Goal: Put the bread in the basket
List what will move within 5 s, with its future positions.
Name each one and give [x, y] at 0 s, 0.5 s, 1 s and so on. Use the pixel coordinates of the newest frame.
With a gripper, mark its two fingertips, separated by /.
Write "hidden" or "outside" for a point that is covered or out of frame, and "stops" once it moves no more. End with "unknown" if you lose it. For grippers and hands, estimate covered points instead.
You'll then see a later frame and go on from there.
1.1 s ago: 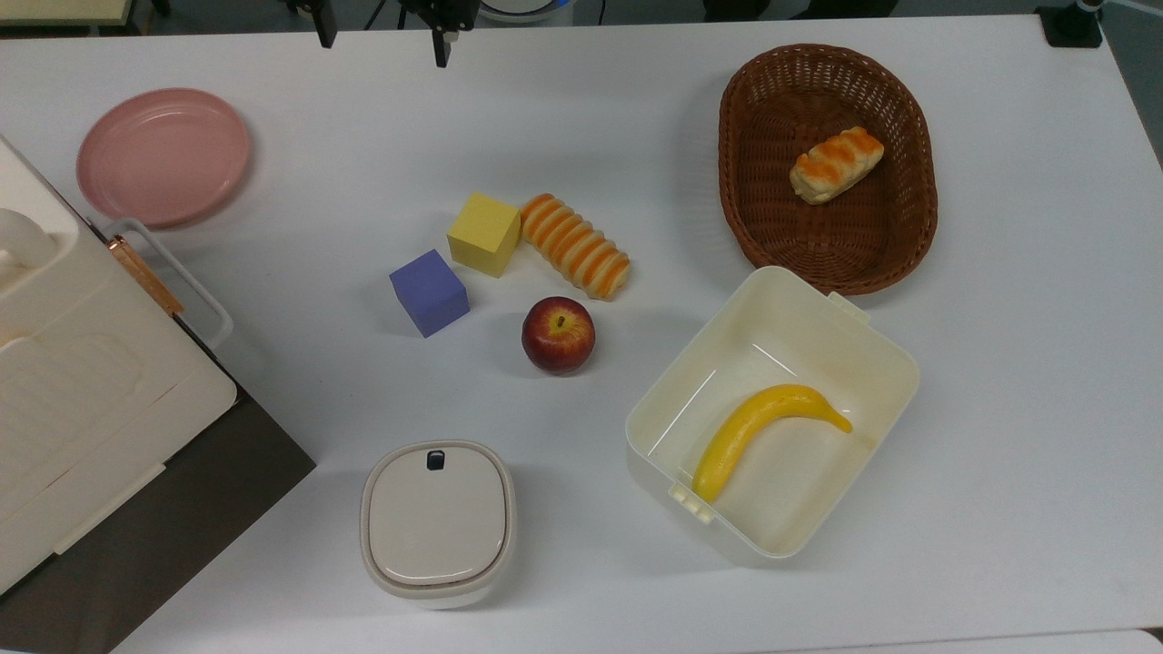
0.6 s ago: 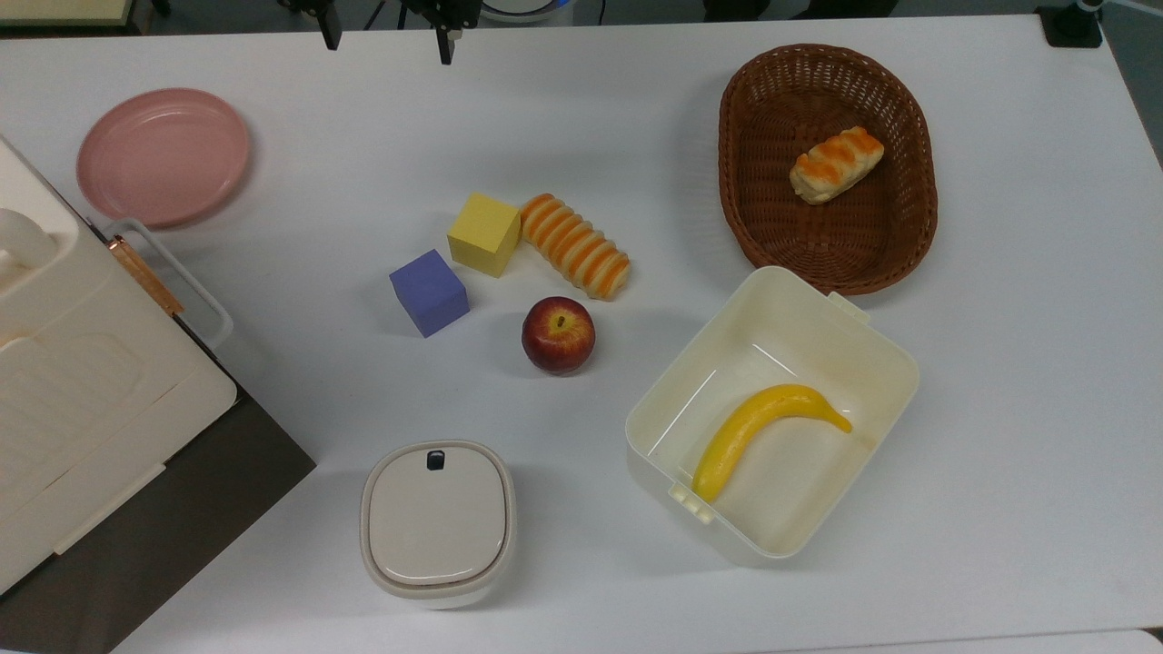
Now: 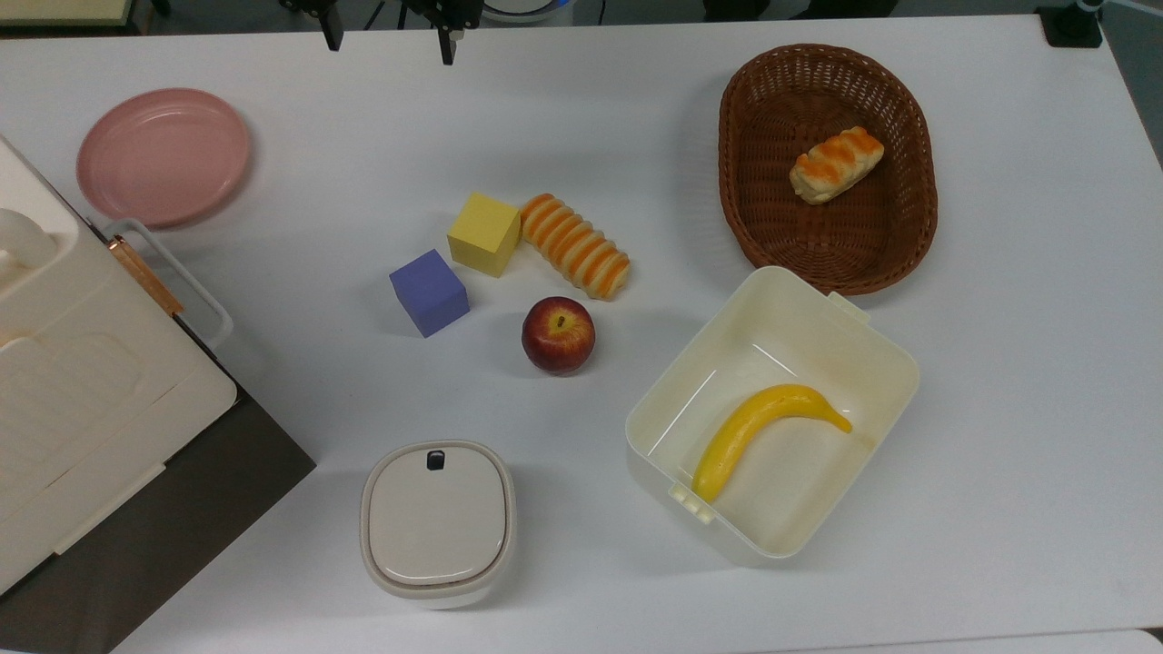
long striped bread loaf: [576, 245] [576, 245] [576, 245] [576, 245] [576, 245] [576, 245] [575, 244] [575, 241] [611, 219] [755, 145] [854, 146]
gripper: [343, 43]/[445, 56] [346, 47]/[448, 59] [459, 97]/[558, 97] [561, 166]/[649, 149] [592, 228]/[661, 191] [583, 273]/[646, 236] [576, 279]/[629, 247] [591, 270]/[608, 259] [621, 251]/[641, 241] [782, 167]/[804, 156] [864, 132]/[913, 109]

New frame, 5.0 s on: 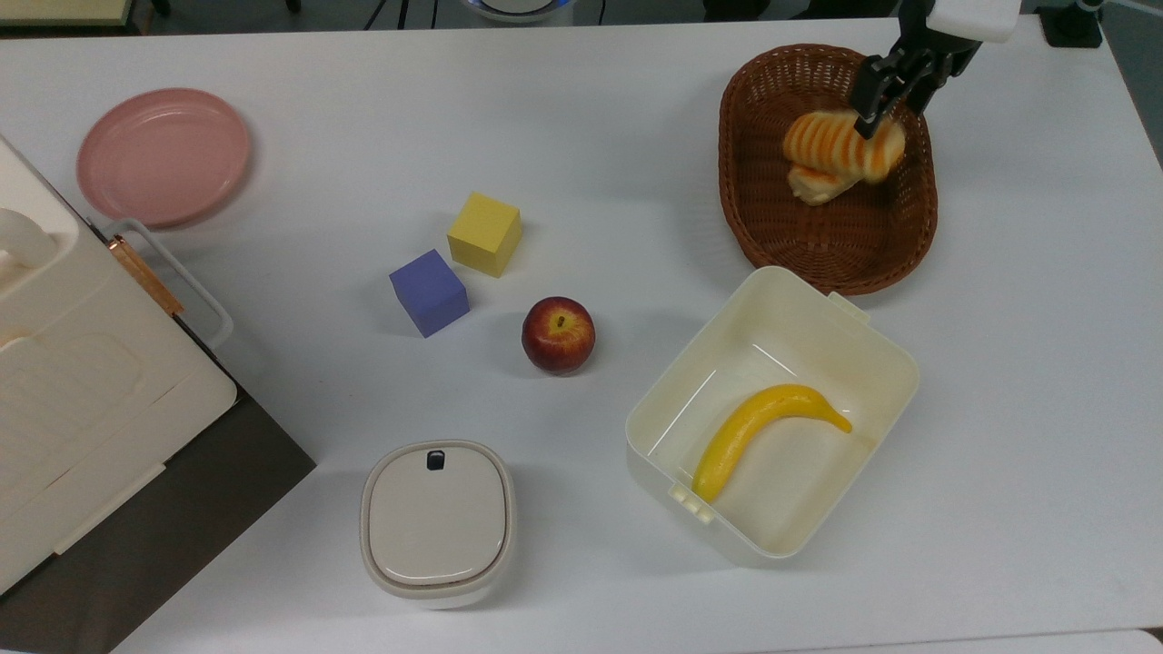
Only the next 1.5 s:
long striped bread loaf: [843, 143] [898, 157] [887, 153] [887, 153]
gripper: [866, 132]/[911, 111] [821, 152]/[889, 127] [576, 151]/[670, 150] [412, 30]/[516, 36]

